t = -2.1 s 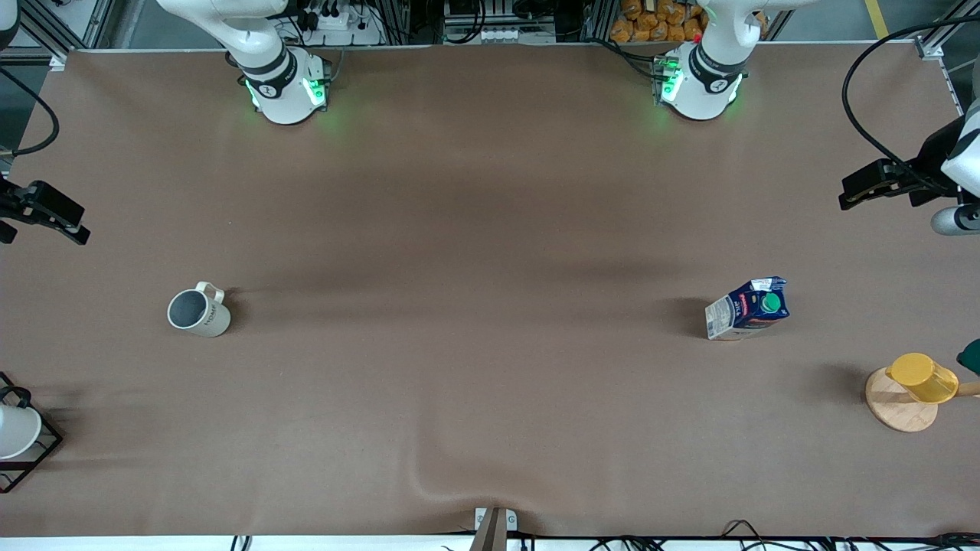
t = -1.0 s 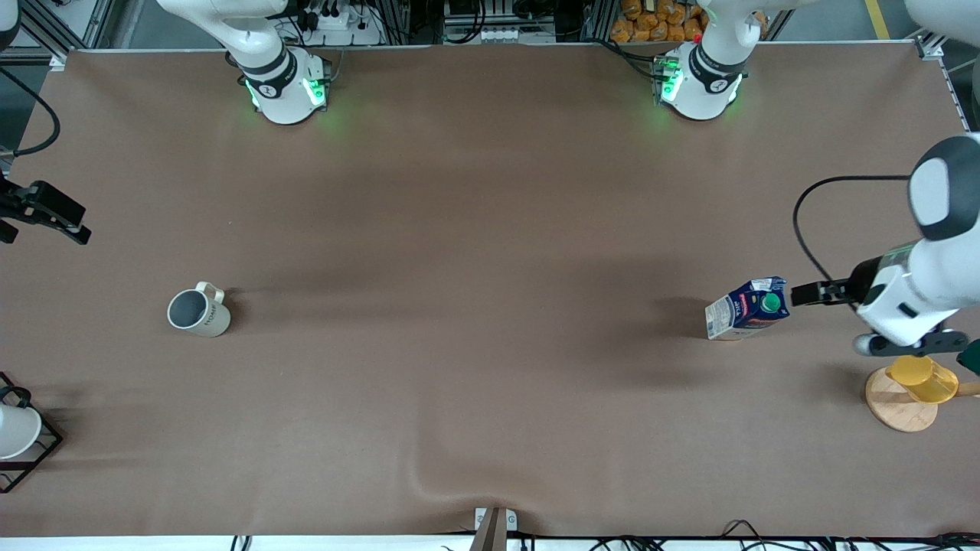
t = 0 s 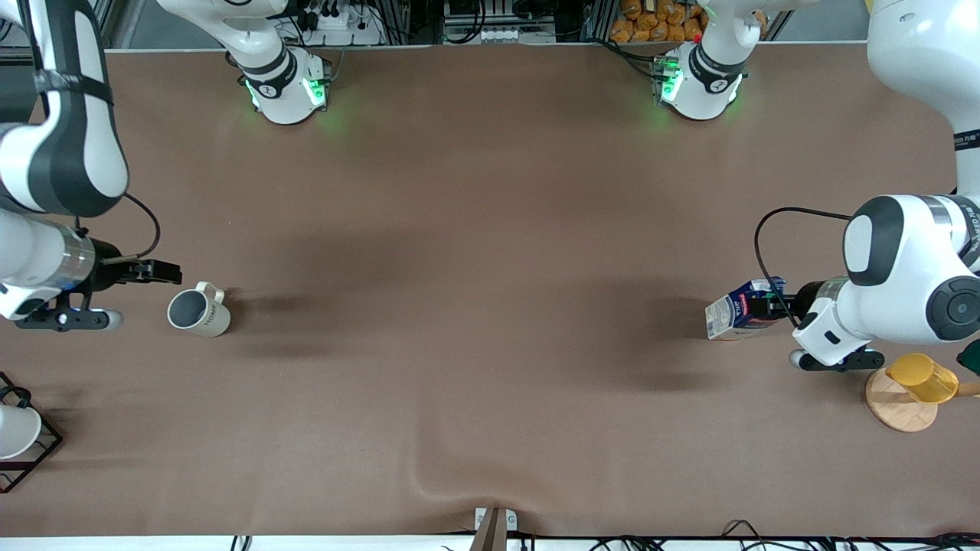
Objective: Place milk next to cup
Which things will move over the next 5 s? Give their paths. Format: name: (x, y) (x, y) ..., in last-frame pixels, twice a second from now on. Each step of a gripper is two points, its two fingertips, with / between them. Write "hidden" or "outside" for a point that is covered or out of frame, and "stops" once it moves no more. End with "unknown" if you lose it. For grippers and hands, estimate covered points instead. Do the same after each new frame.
grey mug: (199, 311) (199, 311) (200, 311) (207, 310) (237, 306) (309, 293) (396, 279) (465, 272) (493, 268) stops
blue and white milk carton: (747, 309) (747, 309) (747, 309) (748, 309) (750, 310) (755, 309) (757, 296) (749, 287) (732, 280) (690, 268) (627, 244)
robot's left gripper: (753, 306)/(800, 303) (749, 302)/(795, 300) (756, 302)/(782, 301) (759, 302)/(778, 301) (760, 302)/(778, 301) (768, 301)/(788, 301) (773, 281)/(794, 281) (767, 270)/(788, 270) (748, 265)/(770, 267) (702, 253)/(724, 255) (636, 225)/(657, 227)
robot's right gripper: (127, 278)/(178, 278) (154, 295)/(195, 296) (183, 316)/(218, 317) (209, 318)/(224, 318) (235, 308)/(236, 309) (315, 298)/(316, 299) (415, 290)/(416, 291) (489, 284)/(490, 285) (498, 276)/(506, 283) (471, 250)/(502, 277) (377, 262)/(416, 292)

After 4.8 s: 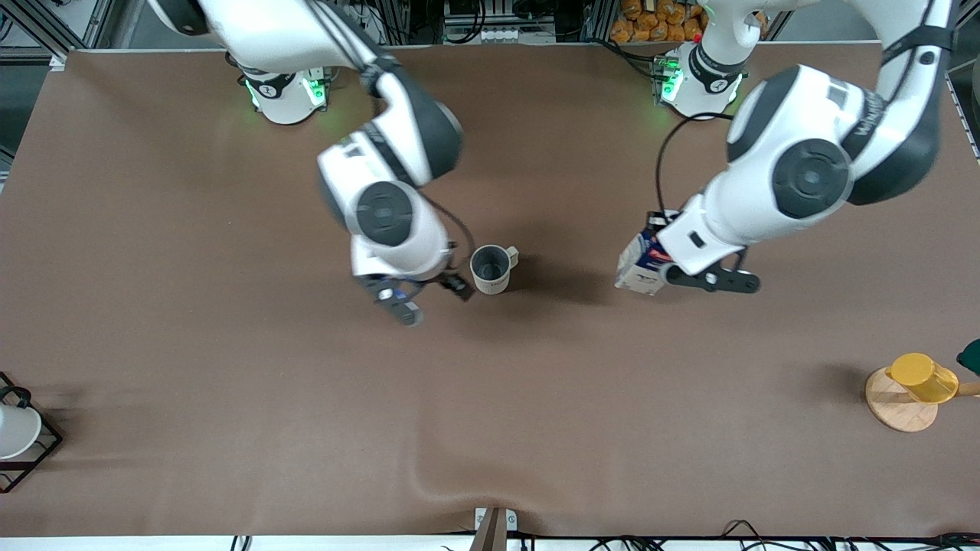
blue and white milk carton: (649, 256) (592, 227) hidden hidden hidden hidden hidden hidden hidden (493, 216) (493, 216)
robot's left gripper: (659, 235)/(680, 238) (597, 206)/(618, 207) (529, 178)/(548, 177) (494, 188)/(513, 186) (490, 199)/(509, 197) (488, 203)/(506, 201) (489, 209)/(507, 207) (481, 210)/(513, 207) (474, 206)/(520, 202) (560, 224)/(613, 213) (702, 256)/(759, 247)
robot's right gripper: (423, 257)/(460, 287) (297, 281)/(340, 309) (176, 304)/(222, 326) (87, 296)/(138, 312) (57, 270)/(111, 281) (52, 250)/(107, 259) (53, 242)/(108, 250) stops

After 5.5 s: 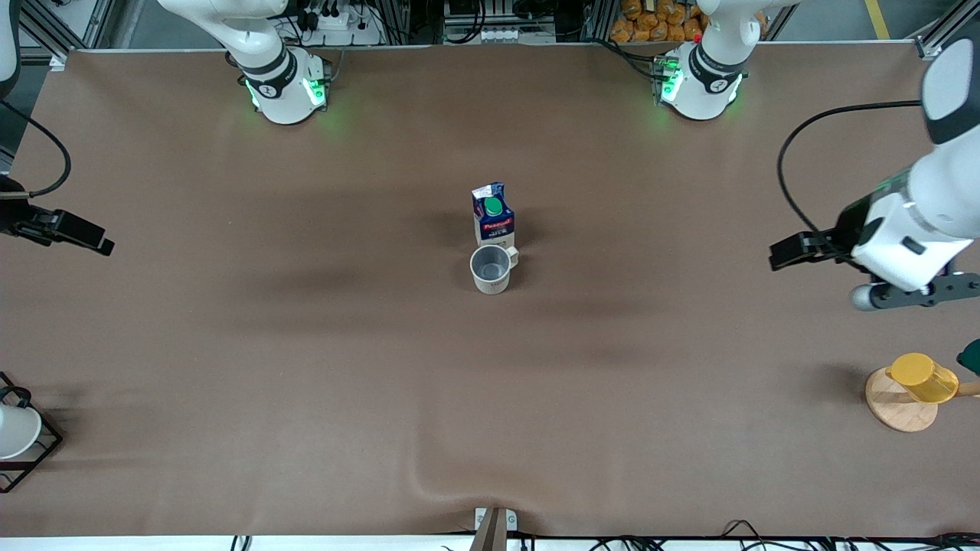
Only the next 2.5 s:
robot's left gripper: (774, 265)/(831, 257) (821, 252)/(882, 248) (851, 227)/(916, 224) (878, 210)/(945, 208) (867, 203)/(934, 202) (859, 203)/(925, 200)

